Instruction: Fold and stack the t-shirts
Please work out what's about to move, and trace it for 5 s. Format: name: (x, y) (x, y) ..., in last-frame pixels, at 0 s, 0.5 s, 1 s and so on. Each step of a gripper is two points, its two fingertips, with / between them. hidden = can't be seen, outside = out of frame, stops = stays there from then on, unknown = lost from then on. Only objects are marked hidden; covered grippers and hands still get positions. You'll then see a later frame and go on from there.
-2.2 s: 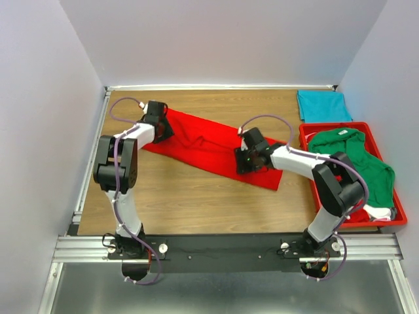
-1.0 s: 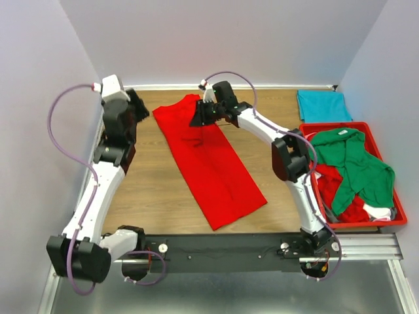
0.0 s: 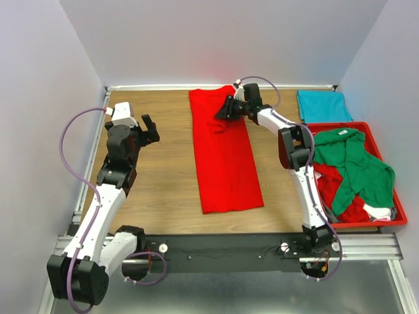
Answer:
red t-shirt: (225, 152) (227, 151) (227, 151) (227, 151) (227, 151) (227, 151) (227, 151) (226, 153) (223, 156) (222, 145) (220, 133)
robot's left gripper: (131, 127)/(154, 123) (163, 143)/(182, 141) (194, 188)/(208, 188) (198, 200)/(209, 200) (196, 203)/(207, 203) (198, 202)/(207, 202) (200, 205)/(206, 205) (205, 207)/(206, 207) (200, 214)/(200, 214) (191, 154)/(191, 154) (192, 139)/(192, 139)
robot's right gripper: (215, 118)/(219, 119) (236, 113)/(245, 115) (255, 193)/(262, 194) (257, 205)/(263, 207) (258, 203)/(262, 205) (259, 204)/(259, 204) (260, 204)/(260, 204) (260, 204)/(260, 204) (256, 208)/(256, 208) (252, 152)/(252, 152) (252, 143)/(252, 143)

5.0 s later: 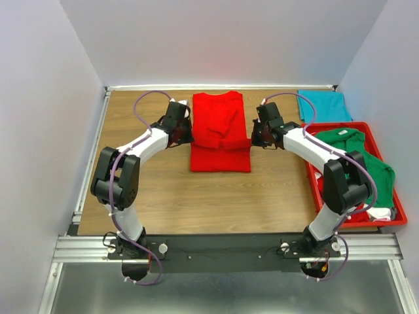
red t-shirt: (220, 133) (220, 132) (220, 132) (220, 132) (220, 132) (218, 136) (217, 140) (215, 143) (213, 147) (212, 150) (211, 150)
robot's left gripper: (192, 139)/(192, 139) (193, 140)/(193, 140) (191, 141)/(191, 141) (183, 142)/(194, 140) (209, 147)/(209, 146) (208, 161)/(208, 161) (204, 169)/(204, 169) (204, 173)/(204, 173) (202, 177)/(202, 177) (200, 181)/(200, 181) (199, 182)/(200, 182)
robot's right gripper: (252, 143)/(252, 143) (252, 144)/(252, 144) (250, 141)/(250, 141) (246, 142)/(253, 143) (226, 142)/(226, 142) (221, 149)/(221, 149) (216, 153)/(216, 153) (214, 162)/(214, 162) (212, 143)/(212, 143) (212, 144)/(213, 143) (205, 169)/(205, 169)

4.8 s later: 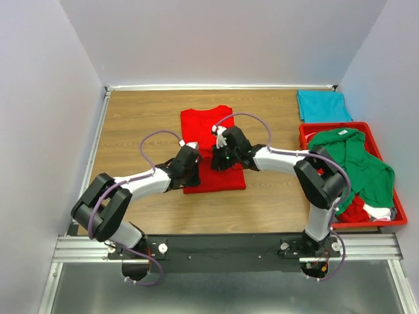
robot's left gripper: (200, 181)/(200, 181) (199, 183)/(199, 183) (198, 180)/(199, 180) (192, 156)/(192, 156) (188, 151)/(191, 150) (193, 181)/(195, 181) (189, 185)/(190, 184) (185, 178)/(186, 178) (191, 182)/(192, 181) (190, 188)/(191, 188) (186, 180)/(198, 178)
robot's right gripper: (211, 167)/(211, 167) (199, 162)/(199, 162) (207, 123)/(208, 123) (229, 150)/(230, 150) (234, 151)/(235, 152) (228, 178)/(230, 178) (231, 181)/(233, 182) (203, 187)/(205, 189) (211, 175)/(213, 176) (231, 184)/(234, 186) (234, 172)/(244, 173)

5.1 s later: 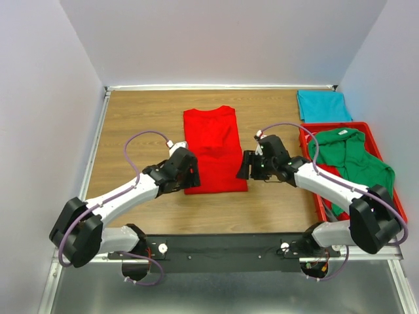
red t-shirt: (213, 152) (213, 152) (213, 152) (213, 152) (213, 153) (212, 154) (224, 173) (224, 166) (223, 157) (223, 154) (222, 153)
robot's left gripper: (182, 183)/(198, 181) (179, 188)/(192, 188) (188, 190)/(193, 190) (193, 189)/(193, 189) (193, 190)/(193, 190) (193, 192)/(193, 192) (205, 214)/(205, 214) (200, 184)/(200, 184) (199, 168)/(199, 168) (194, 157)/(194, 157) (193, 149)/(193, 149)
robot's right gripper: (238, 176)/(250, 176) (246, 182)/(260, 182) (245, 185)/(259, 184) (243, 187)/(252, 186) (243, 186)/(249, 186) (245, 187)/(245, 187) (262, 209)/(262, 209) (261, 170)/(261, 170) (259, 147)/(259, 147) (251, 133)/(251, 133) (246, 132)/(246, 132)

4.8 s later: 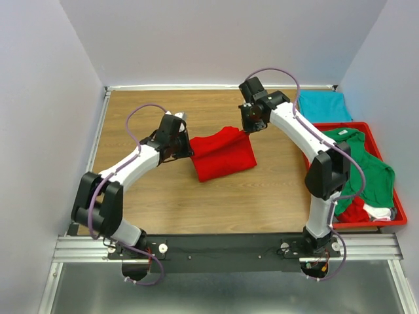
robot's left gripper: (192, 153)/(192, 153) (192, 147)/(192, 147) (187, 149)/(193, 148) (183, 138)/(191, 136) (192, 142)/(195, 141) (190, 136)/(192, 135) (196, 137)/(199, 136) (197, 168)/(198, 167) (177, 142)/(186, 140) (163, 146)/(174, 144) (166, 149)/(177, 147)
robot's right gripper: (247, 132)/(247, 132) (245, 131)/(245, 131) (242, 132)/(245, 132) (243, 132)/(245, 132) (232, 125)/(233, 126) (230, 128)/(232, 129) (236, 134)/(238, 136) (242, 161)/(244, 163) (207, 144)/(211, 146) (195, 157)/(200, 160) (230, 142)/(235, 145)

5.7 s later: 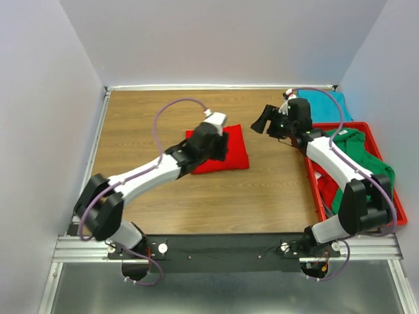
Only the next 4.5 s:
red t-shirt: (217, 149) (217, 149) (216, 149) (214, 150) (214, 150) (213, 151) (217, 152) (218, 152) (231, 141) (257, 124)
robot's left gripper: (214, 146)/(227, 150) (246, 159)/(254, 164) (237, 162)/(244, 166) (234, 160)/(244, 167) (237, 166)/(241, 169) (239, 161)/(239, 161) (241, 159)/(241, 159) (242, 161)/(245, 163) (213, 129)/(230, 132) (155, 127)/(175, 125)
robot's right gripper: (252, 127)/(267, 131) (279, 141)/(299, 147) (281, 144)/(301, 150) (282, 144)/(302, 151) (279, 146)/(299, 153) (259, 144)/(274, 153) (240, 145)/(248, 156) (236, 152)/(238, 154) (248, 138)/(248, 138) (277, 114)/(277, 114)

